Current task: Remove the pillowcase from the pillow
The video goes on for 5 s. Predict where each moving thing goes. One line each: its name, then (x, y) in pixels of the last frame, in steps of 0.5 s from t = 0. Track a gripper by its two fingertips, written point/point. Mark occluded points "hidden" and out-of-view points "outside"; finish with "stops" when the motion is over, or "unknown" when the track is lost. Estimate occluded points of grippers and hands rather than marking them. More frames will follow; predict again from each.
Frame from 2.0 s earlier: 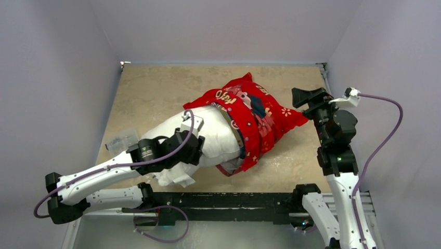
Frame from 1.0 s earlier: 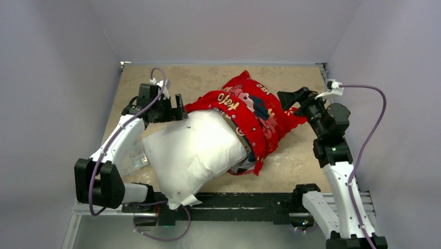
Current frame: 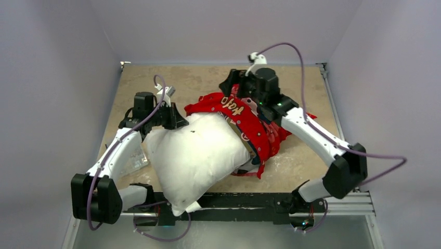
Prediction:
white pillow: (207, 148) (207, 149) (206, 147) (198, 137) (192, 129) (188, 134) (187, 139) (183, 140) stops
red patterned pillowcase: (251, 122) (252, 120) (253, 120) (265, 118) (258, 110) (245, 116) (235, 107) stops
robot's left gripper: (188, 123)/(188, 123) (187, 122)/(187, 122) (183, 120)/(184, 120) (175, 110)/(176, 110) (162, 106)/(163, 106) (158, 111)/(160, 111) (162, 115)/(182, 115) (200, 127)/(222, 136) (210, 136)/(230, 147) (209, 140)/(212, 142) (214, 138)/(215, 139)
robot's right gripper: (221, 85)/(239, 83) (197, 95)/(215, 88) (219, 92)/(219, 92) (271, 72)/(271, 72) (282, 64)/(283, 65) (273, 69)/(281, 72) (270, 85)/(285, 90) (266, 100)/(280, 104) (265, 107)/(278, 112) (261, 115)/(273, 118) (253, 126)/(264, 127)

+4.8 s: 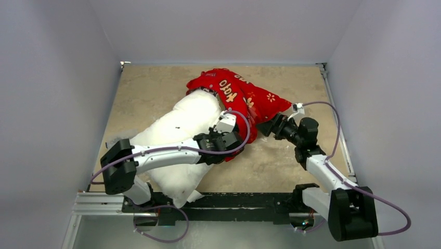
white pillow: (182, 141) (180, 142) (181, 140) (169, 141) (167, 142) (167, 142) (186, 140) (184, 134) (165, 127) (176, 131) (185, 122)
red patterned pillowcase: (236, 105) (237, 107) (234, 103) (217, 104) (215, 105) (216, 105) (252, 105) (289, 90) (319, 101) (294, 122) (294, 122)
robot's left gripper: (213, 139)/(214, 139) (212, 138)/(214, 139) (188, 132)/(190, 132) (167, 133)/(169, 133) (178, 132)/(179, 132) (177, 133)/(178, 133) (164, 135)/(165, 135) (157, 135)/(158, 135) (147, 134)/(148, 134) (170, 128)/(172, 127) (187, 107)/(191, 107)
robot's right gripper: (256, 125)/(267, 126) (253, 129)/(256, 129) (269, 101)/(269, 101) (301, 77)/(303, 78) (249, 107)/(259, 106) (240, 118)/(241, 117) (292, 82)/(292, 82) (326, 57)/(326, 57) (329, 56)/(329, 56) (297, 81)/(311, 87) (298, 82)/(316, 82)

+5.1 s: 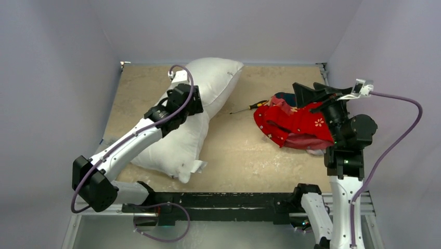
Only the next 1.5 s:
robot's left gripper: (184, 104)/(199, 103) (149, 111)/(171, 106) (121, 134)/(143, 126) (119, 138)/(140, 129)
robot's right gripper: (296, 82)/(315, 82) (300, 82)/(320, 85) (299, 85)/(319, 88) (301, 89)/(321, 92)

